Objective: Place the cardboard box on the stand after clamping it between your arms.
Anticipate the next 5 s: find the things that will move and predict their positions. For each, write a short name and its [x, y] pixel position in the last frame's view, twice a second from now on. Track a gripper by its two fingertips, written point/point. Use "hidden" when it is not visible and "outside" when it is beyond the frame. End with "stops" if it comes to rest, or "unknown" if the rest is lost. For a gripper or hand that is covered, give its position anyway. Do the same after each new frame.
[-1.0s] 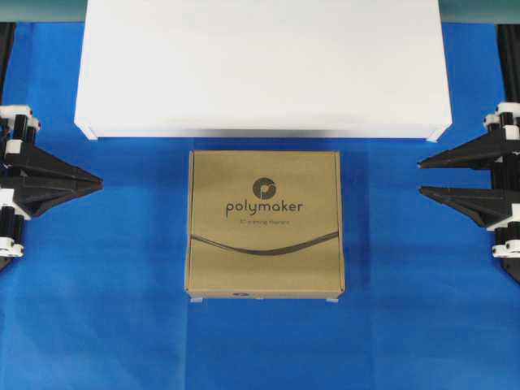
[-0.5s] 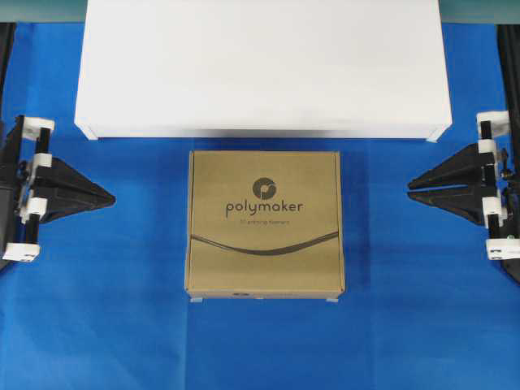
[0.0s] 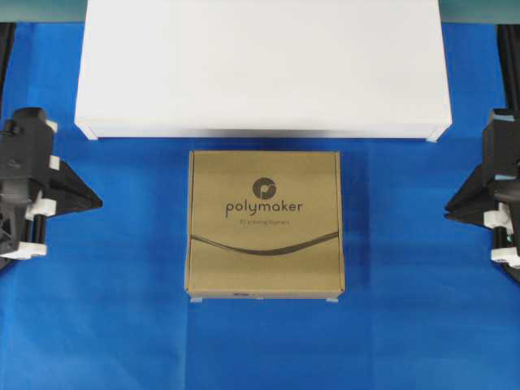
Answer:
brown cardboard box: [265, 225] [265, 225] [265, 225] [265, 225] [265, 225] [263, 225] [264, 223] [267, 214] [272, 201] [276, 187] [274, 163]
robot's left gripper: [105, 196]/[104, 202] [107, 176]/[104, 230] [118, 184]/[116, 239] [159, 196]/[157, 246] [187, 197]/[184, 247] [201, 196]/[196, 245] [206, 195]/[201, 244] [206, 178]/[202, 231] [211, 144]/[207, 206] [210, 142]/[206, 205] [212, 130]/[209, 189]
robot's right gripper: [439, 213]/[439, 212] [451, 228]/[452, 204] [437, 245]/[442, 193] [393, 248]/[399, 199] [353, 240]/[358, 192] [323, 235]/[327, 188] [322, 235]/[327, 188] [330, 225]/[334, 174] [349, 208]/[353, 150] [351, 203]/[354, 144] [348, 191]/[352, 134]

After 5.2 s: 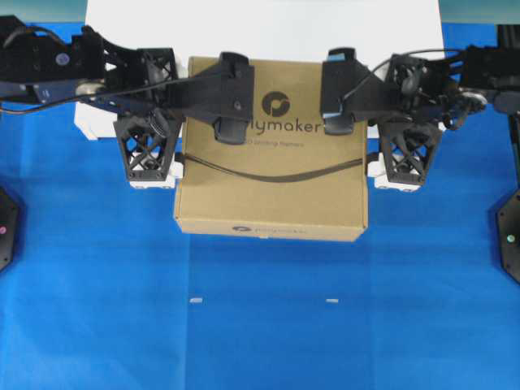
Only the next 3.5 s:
brown cardboard box: [273, 150] [273, 120] [275, 83] [275, 70] [275, 58] [275, 46] stops
robot's left gripper: [211, 112]/[207, 170] [210, 86]/[210, 141] [220, 42]/[221, 96] outside/[224, 53] outside/[228, 46] outside/[230, 44] [221, 2]/[227, 53] outside/[217, 47]
robot's right gripper: [345, 173]/[350, 118] [342, 139]/[345, 86] [337, 100]/[340, 51] [332, 69]/[336, 22] [331, 59]/[334, 13] [333, 56]/[335, 11] [334, 62]/[337, 18] [341, 61]/[347, 19]

